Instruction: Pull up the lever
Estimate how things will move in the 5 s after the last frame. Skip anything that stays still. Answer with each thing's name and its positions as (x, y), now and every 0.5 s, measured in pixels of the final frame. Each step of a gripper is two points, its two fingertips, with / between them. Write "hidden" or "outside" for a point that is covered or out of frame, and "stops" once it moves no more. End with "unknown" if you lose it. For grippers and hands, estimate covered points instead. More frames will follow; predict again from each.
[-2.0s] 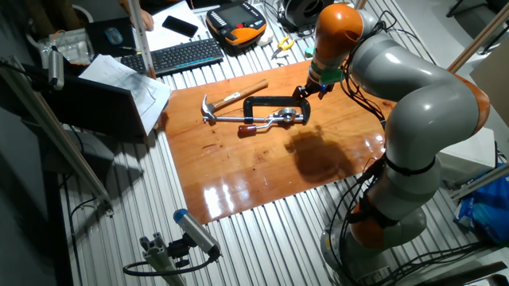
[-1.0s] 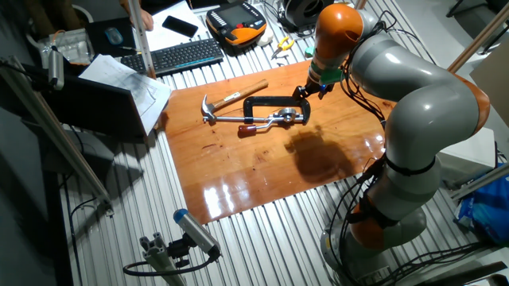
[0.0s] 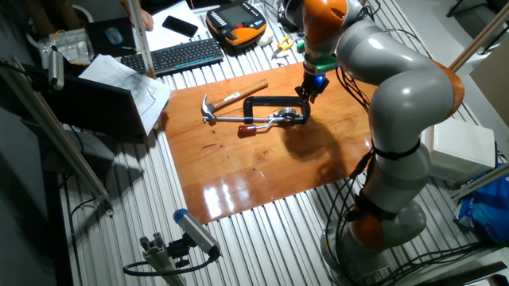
gripper: (304, 104)/(310, 103) (307, 103)/(307, 103) (307, 103)/(307, 103) (307, 103)/(307, 103) (306, 104)/(306, 104) (306, 104)/(306, 104) (294, 103)/(296, 104) (283, 106)/(289, 110) (281, 110)/(286, 115) stops

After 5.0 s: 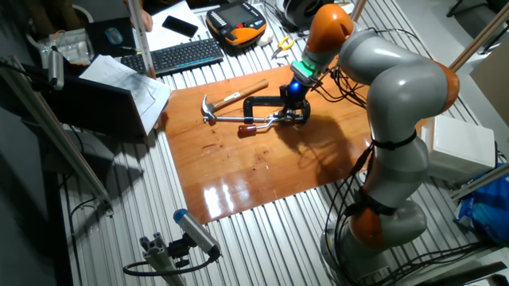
gripper: (283, 113)/(283, 113) (282, 113)/(282, 113) (274, 113)/(275, 115) (268, 116)/(269, 118) (266, 118)/(267, 120) (265, 120)/(266, 121) (265, 120)/(266, 121) (265, 120)/(266, 122) (264, 119)/(266, 122) (260, 117)/(263, 123) (255, 118)/(259, 127)

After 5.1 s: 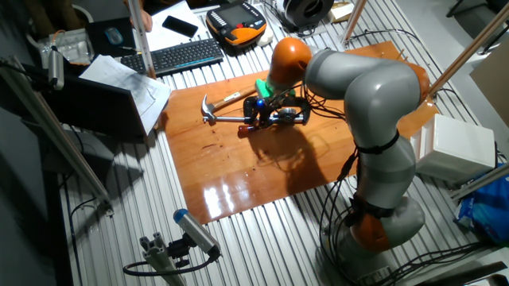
gripper: (253, 118)/(258, 128) (249, 122)/(253, 131) (247, 123)/(251, 133) (246, 125)/(250, 135) (247, 126)/(249, 134) (247, 126)/(249, 134) (247, 126)/(249, 133) (249, 124)/(251, 131) (250, 123)/(252, 130) (252, 122)/(254, 129) (255, 120)/(258, 127)

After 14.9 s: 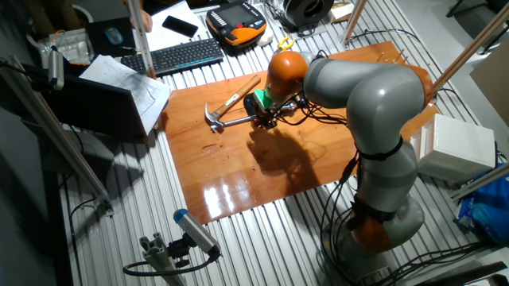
metal lever with red handle: (275, 113) (277, 109) (280, 103) (282, 100) stops
gripper: (257, 120)/(261, 126) (260, 116)/(264, 122) (267, 108)/(271, 115) (270, 105)/(274, 112) (273, 102)/(277, 108) (274, 102)/(278, 108) (273, 102)/(277, 108) (273, 101)/(277, 108) (273, 99)/(278, 109) (273, 98)/(280, 111) (271, 101)/(278, 114)

